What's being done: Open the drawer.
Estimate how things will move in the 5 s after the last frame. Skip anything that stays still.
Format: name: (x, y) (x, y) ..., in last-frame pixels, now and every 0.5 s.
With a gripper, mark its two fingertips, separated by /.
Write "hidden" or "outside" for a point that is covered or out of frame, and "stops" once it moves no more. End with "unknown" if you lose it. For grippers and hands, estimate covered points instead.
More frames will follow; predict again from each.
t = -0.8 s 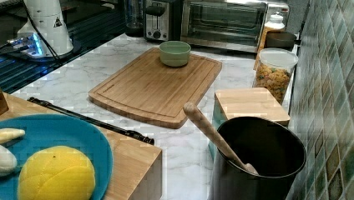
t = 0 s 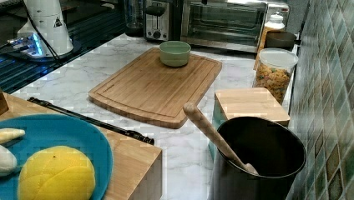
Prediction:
round yellow plush toy: (56, 177) (56, 177) (56, 177) (56, 177) (56, 177) (56, 177) (56, 177) (53, 179) (49, 180) stops
black robot gripper: outside outside (133, 35)/(158, 35) (124, 52)/(151, 43) (109, 73)/(137, 61) (93, 96)/(122, 81) (77, 118)/(107, 102) (84, 123)/(111, 110) (90, 128)/(115, 119) (95, 130)/(118, 121) (95, 130)/(121, 120)

